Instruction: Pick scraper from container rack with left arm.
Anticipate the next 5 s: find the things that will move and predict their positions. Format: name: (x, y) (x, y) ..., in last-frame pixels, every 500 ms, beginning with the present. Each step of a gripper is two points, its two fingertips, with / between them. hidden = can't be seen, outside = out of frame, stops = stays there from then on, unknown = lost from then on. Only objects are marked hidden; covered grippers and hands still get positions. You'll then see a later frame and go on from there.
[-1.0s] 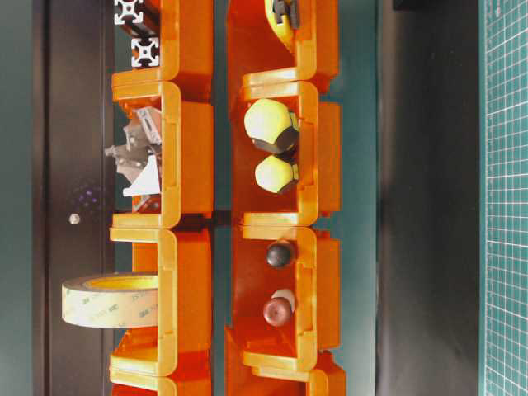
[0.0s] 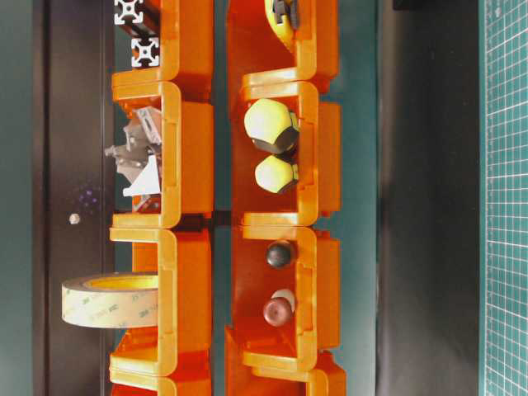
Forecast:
wooden-handled scraper: hidden hidden hidden hidden hidden hidden hidden hidden hidden (249, 383) (206, 333)

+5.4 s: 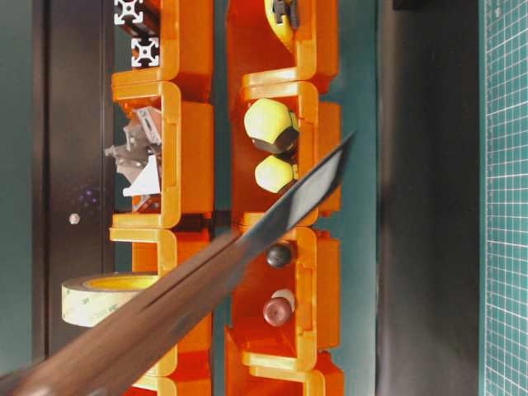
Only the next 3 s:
wooden-handled scraper: (173, 295) (311, 220) (377, 193) (399, 194) (435, 217) (450, 256) hidden
black robot gripper: outside (282, 227)/(324, 252) (294, 225)/(335, 251) (314, 223)/(353, 249) (288, 221)/(372, 269) (237, 265)/(331, 327) (248, 371)/(342, 394)

